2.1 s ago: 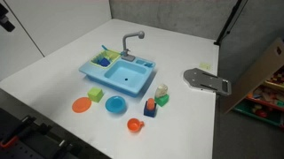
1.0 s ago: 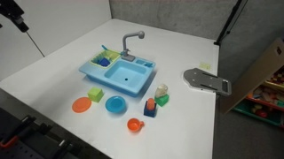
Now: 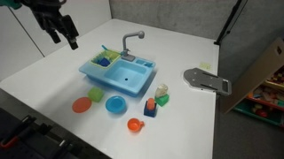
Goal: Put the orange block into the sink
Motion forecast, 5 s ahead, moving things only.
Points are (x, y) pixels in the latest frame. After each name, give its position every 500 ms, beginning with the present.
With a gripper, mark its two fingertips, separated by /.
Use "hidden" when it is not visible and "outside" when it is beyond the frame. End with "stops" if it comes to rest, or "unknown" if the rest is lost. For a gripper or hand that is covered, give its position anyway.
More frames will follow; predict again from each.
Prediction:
orange cylindrical block: (150, 104) (150, 104) (150, 104) (150, 104) (150, 104) (150, 104) (150, 104) (150, 104) (150, 104) (150, 103) (150, 94)
gripper: (75, 49)/(59, 44) (104, 54)/(91, 45) (131, 65)/(119, 55) (142, 77)/(132, 66) (142, 80)/(132, 68) (150, 94)/(141, 81) (156, 105)/(148, 92) (155, 108)/(148, 95) (153, 107)/(148, 97) (154, 103)/(151, 98) (153, 93)/(150, 88)

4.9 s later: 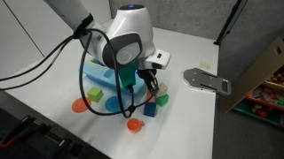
orange cylindrical block: (150, 96) (145, 79) (137, 74) (130, 70) (123, 66) (119, 64) (120, 68) (123, 74) stops
gripper: (153, 95)/(150, 90) (148, 77)/(145, 73) (132, 68)/(129, 64) (128, 67)/(125, 64) (125, 65)/(122, 62) (119, 61)/(116, 58) (122, 67)/(119, 64) (125, 73)/(122, 69) (126, 75)/(122, 70) (129, 71)/(121, 62) (126, 64)/(117, 55)

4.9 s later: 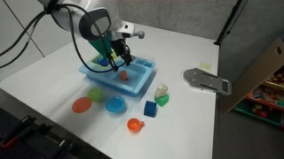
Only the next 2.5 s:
gripper: (128, 65)/(119, 56) (120, 59)/(110, 50) (111, 48)/(97, 41) (96, 30)/(79, 23) outside outside

